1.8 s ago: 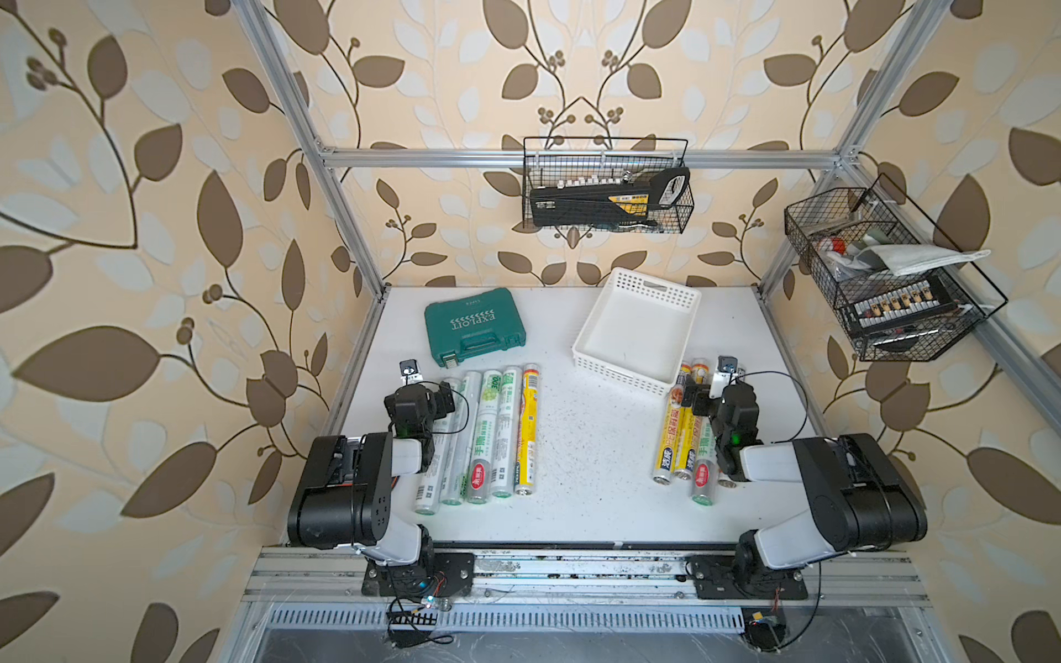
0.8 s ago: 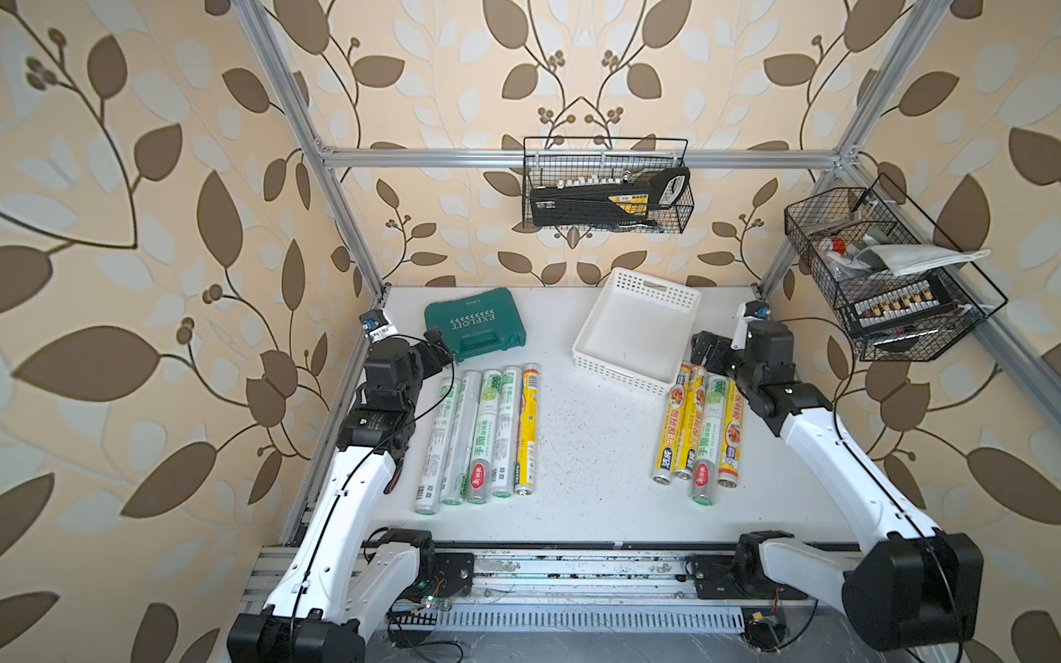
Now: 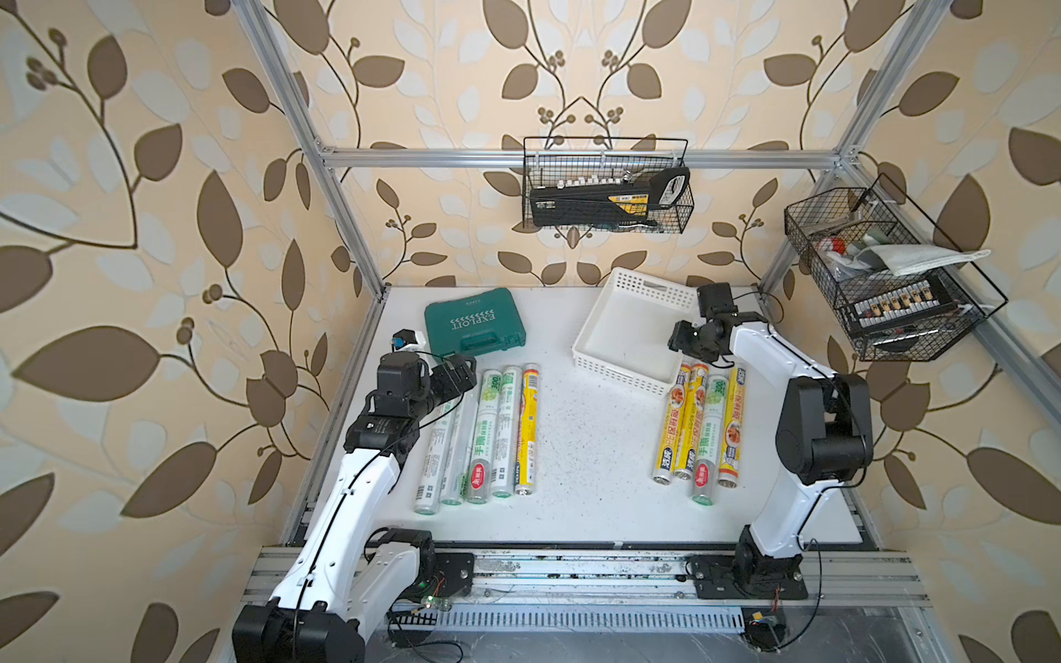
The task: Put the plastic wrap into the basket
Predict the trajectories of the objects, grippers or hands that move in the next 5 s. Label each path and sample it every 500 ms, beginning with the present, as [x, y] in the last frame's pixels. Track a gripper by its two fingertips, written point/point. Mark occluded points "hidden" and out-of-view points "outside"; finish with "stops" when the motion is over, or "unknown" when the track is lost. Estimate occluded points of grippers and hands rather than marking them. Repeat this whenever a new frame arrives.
white plastic basket: [637, 330] [635, 330] [622, 342] [607, 361] [598, 389] [598, 409] stops
robot's right gripper: [671, 342]/[691, 351] [677, 344]/[684, 347] [671, 348]/[673, 349] [654, 371]/[656, 372] [652, 401]/[655, 401] [652, 421]/[655, 421] [655, 424]/[670, 427] [681, 407]/[694, 412] [669, 410]/[684, 415] [664, 415]/[681, 420] [659, 416]/[678, 422]

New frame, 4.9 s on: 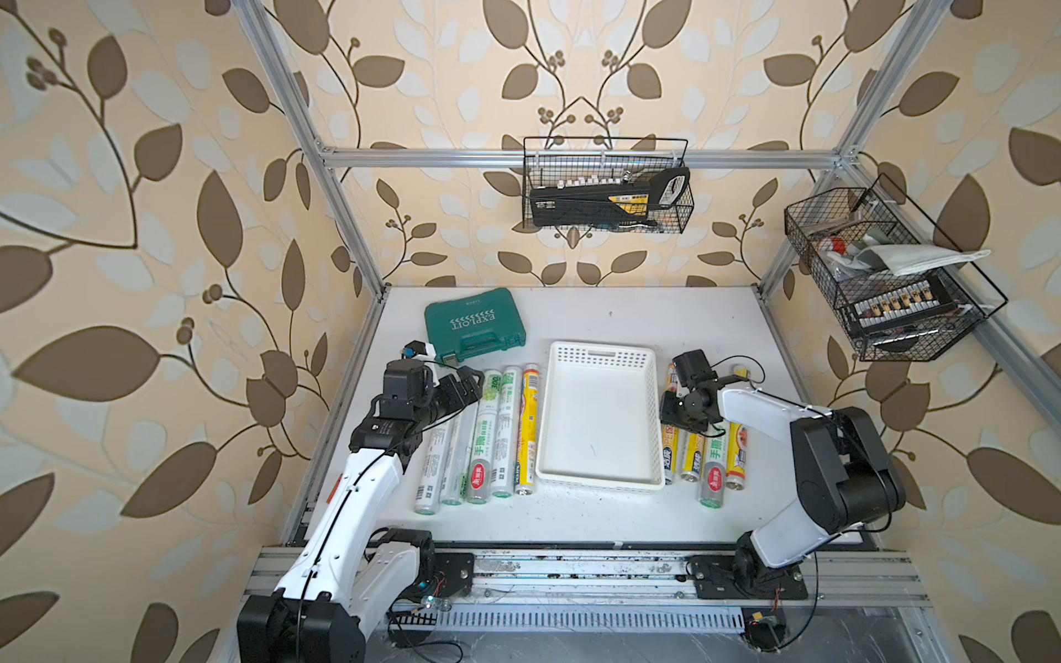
white plastic basket: [600, 414] [600, 414] [600, 414] [600, 414] [601, 415] [603, 416] [617, 412] stops
yellow-orange plastic wrap roll: [671, 423] [674, 421] [657, 416] [634, 409] [629, 412] [635, 422] [650, 419] stops
robot's left gripper: [447, 392]/[482, 375] [448, 392]/[482, 375] [448, 392]/[482, 375] [447, 392]/[481, 375] [447, 392]/[481, 375] [447, 392]/[481, 375] [447, 392]/[481, 375] [447, 392]/[481, 375] [450, 393]/[484, 376] [484, 390]/[522, 380] [512, 412]/[552, 404]
robot's right gripper: [659, 417]/[678, 423] [663, 416]/[679, 421] [673, 382]/[690, 386] [617, 390]/[632, 394] [617, 407]/[632, 411] [626, 422]/[642, 424] [640, 415]/[657, 417] [639, 414]/[662, 415] [645, 398]/[669, 399] [649, 404]/[677, 405] [651, 419]/[680, 419]

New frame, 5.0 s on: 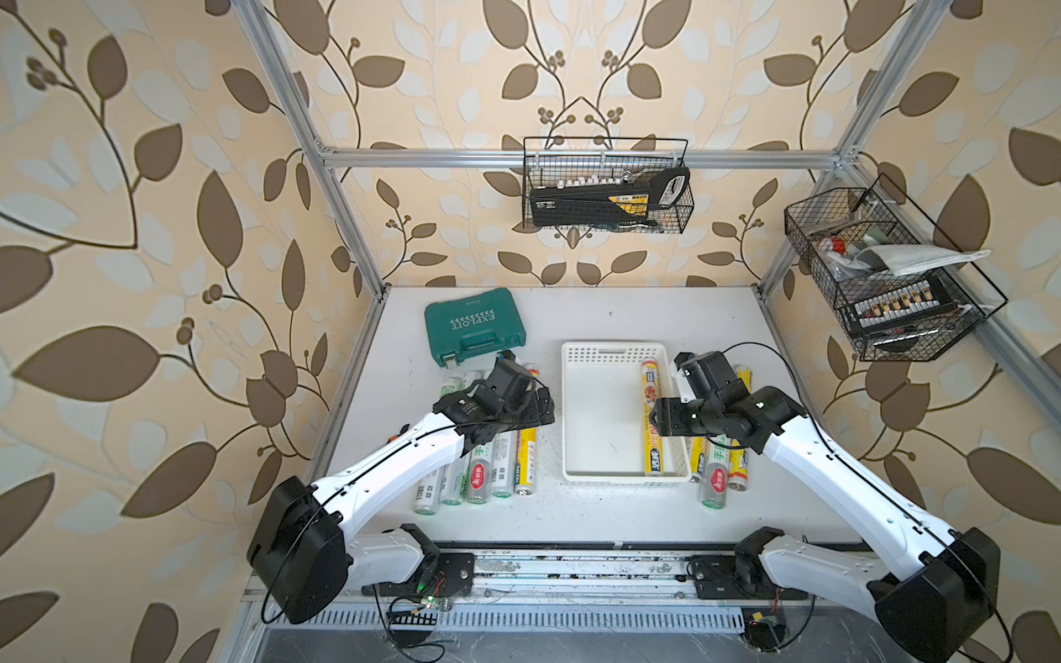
yellow plastic wrap roll: [527, 429] [527, 429] [527, 429] [530, 429] [532, 429] [535, 429] [540, 417] [547, 402] [562, 393] [580, 387] [594, 389]
robot's left gripper: [512, 412]/[552, 404] [515, 423]/[546, 415] [521, 425]/[546, 420] [521, 428]/[547, 423] [522, 432]/[546, 428] [526, 435]/[545, 432] [528, 428]/[545, 425] [541, 405]/[560, 403] [556, 396]/[575, 393] [574, 390]/[592, 388] [589, 391]/[607, 389]
robot's right gripper: [651, 419]/[680, 419] [656, 425]/[686, 425] [660, 424]/[690, 424] [661, 423]/[691, 423] [664, 428]/[694, 429] [667, 429]/[698, 430] [668, 429]/[698, 432] [666, 432]/[696, 436] [658, 433]/[686, 438] stops

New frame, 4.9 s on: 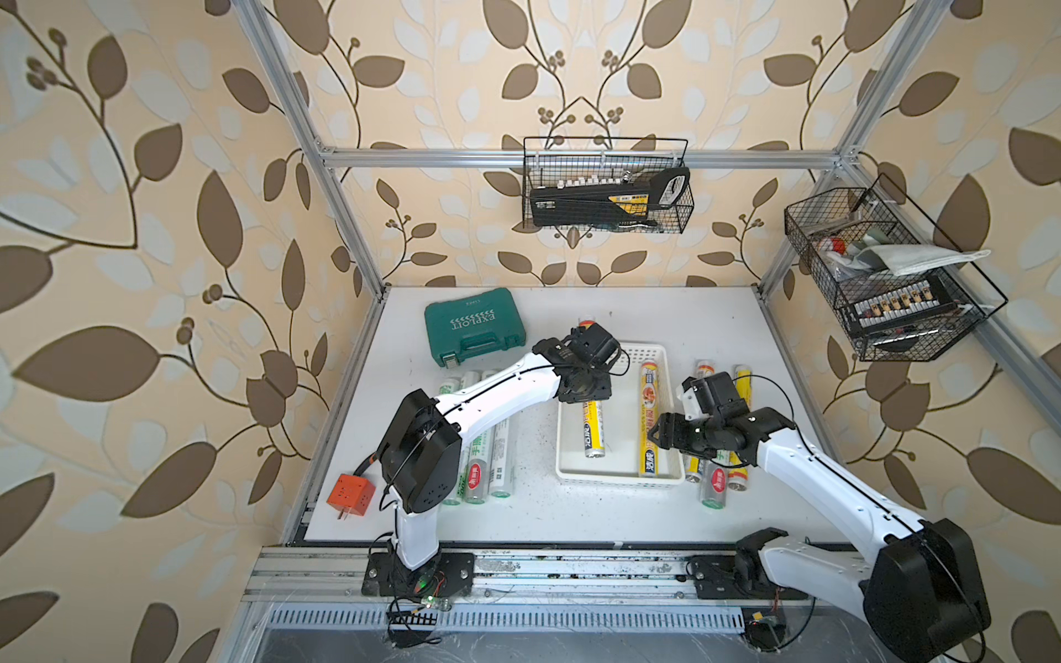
yellow plastic wrap roll: [590, 388] [610, 393] [623, 404] [627, 406] [630, 408] [633, 413] [635, 418] stops
robot's left gripper: [585, 391]/[603, 389] [605, 396]/[622, 396] [616, 407]/[634, 407] [622, 408]/[640, 407] [625, 411]/[643, 411] [627, 415]/[646, 415] [627, 416]/[647, 415] [632, 424]/[651, 421] [631, 424]/[651, 420] [597, 401]/[628, 400] [503, 403]/[542, 399]
robot's right gripper: [649, 436]/[675, 444] [666, 429]/[694, 437] [672, 426]/[700, 435] [669, 427]/[696, 438] [665, 432]/[691, 443] [663, 431]/[688, 443] [661, 431]/[686, 443] [659, 433]/[683, 445] [658, 433]/[682, 445] [665, 426]/[691, 437] [658, 426]/[686, 431]

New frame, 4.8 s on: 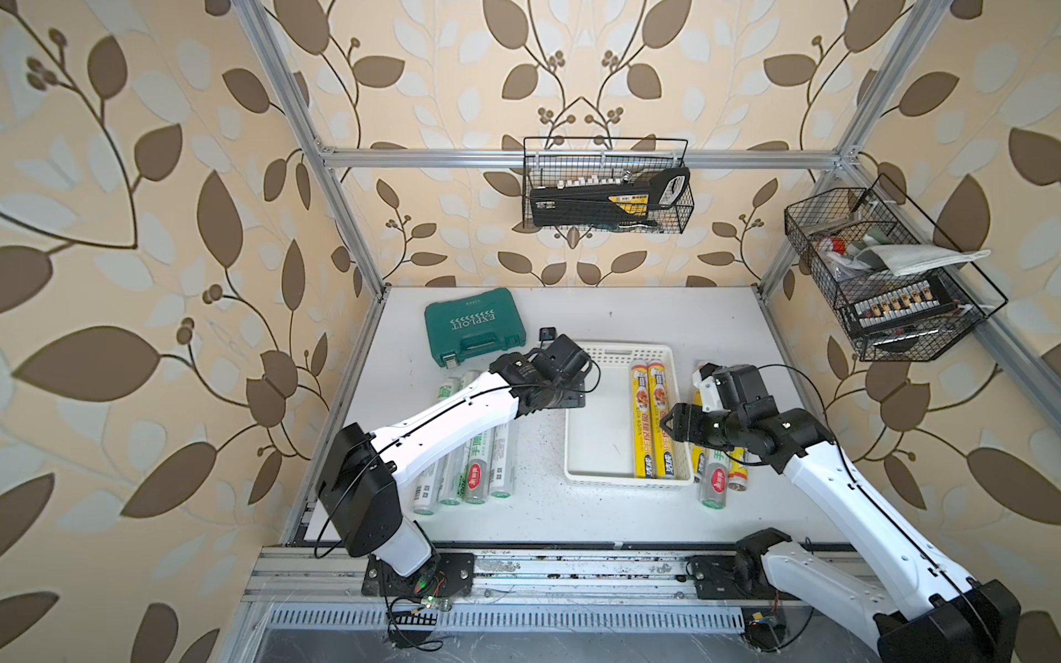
white-green plastic wrap roll: [504, 431] [504, 431] [504, 431] [510, 431] [515, 430] [535, 408] [584, 383] [606, 397] [617, 410] [623, 417] [626, 418]
robot's left gripper: [539, 391]/[576, 390] [489, 421]/[527, 415] [497, 429]/[532, 423] [501, 434]/[532, 428] [507, 438]/[530, 433] [522, 410]/[544, 406] [579, 384]/[602, 383] [601, 408]/[623, 406] [611, 415]/[632, 413] [615, 422]/[636, 420] [619, 421]/[642, 419]
robot's right gripper: [662, 423]/[689, 430] [660, 428]/[689, 433] [665, 428]/[694, 433] [670, 428]/[701, 432] [671, 427]/[702, 432] [684, 420]/[715, 428] [693, 415]/[723, 425] stops

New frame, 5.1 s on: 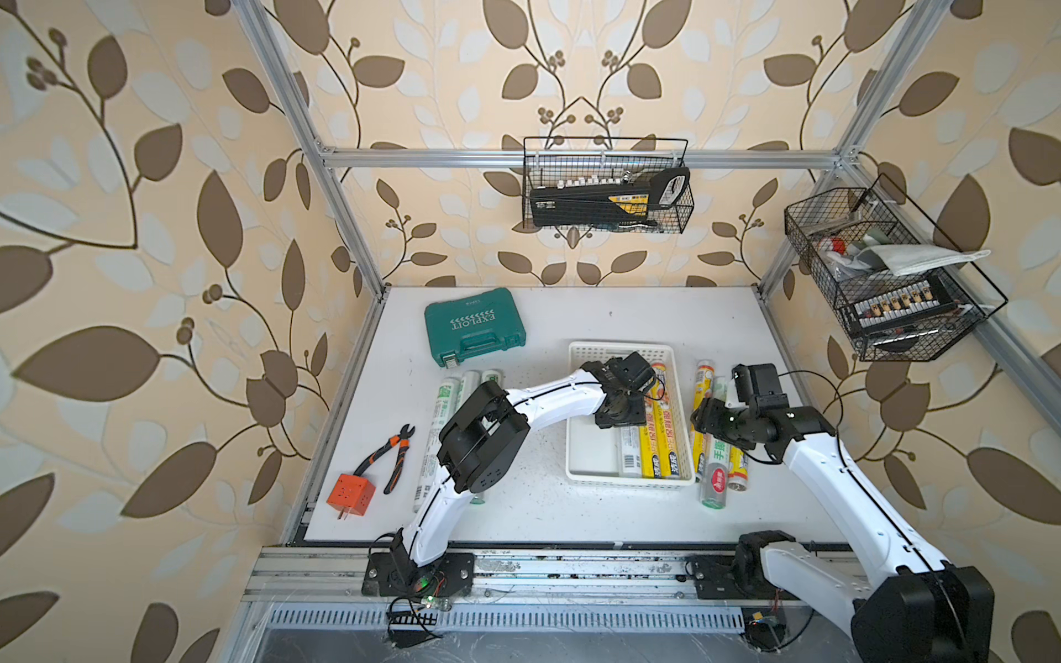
yellow plastic wrap roll: [701, 421] [701, 421] [701, 421] [701, 421] [700, 421] [699, 417] [698, 412] [703, 392] [675, 378] [628, 386] [608, 406]
robot's left gripper: [618, 421]/[642, 419] [619, 420]/[643, 418] [605, 392]/[639, 391] [541, 383]/[588, 381] [516, 380]/[564, 376] [514, 380]/[562, 375] [512, 379]/[560, 374] [511, 379]/[559, 374] [487, 381]/[536, 373] [470, 384]/[520, 374] [469, 385]/[519, 375]
robot's right gripper: [693, 418]/[718, 428] [692, 418]/[718, 429] [691, 419]/[714, 428] [691, 420]/[713, 429] [689, 417]/[710, 425] [686, 416]/[706, 424] [688, 410]/[704, 417] [699, 386]/[716, 392] [663, 373]/[678, 378] [618, 380]/[631, 386] [595, 402]/[610, 406]

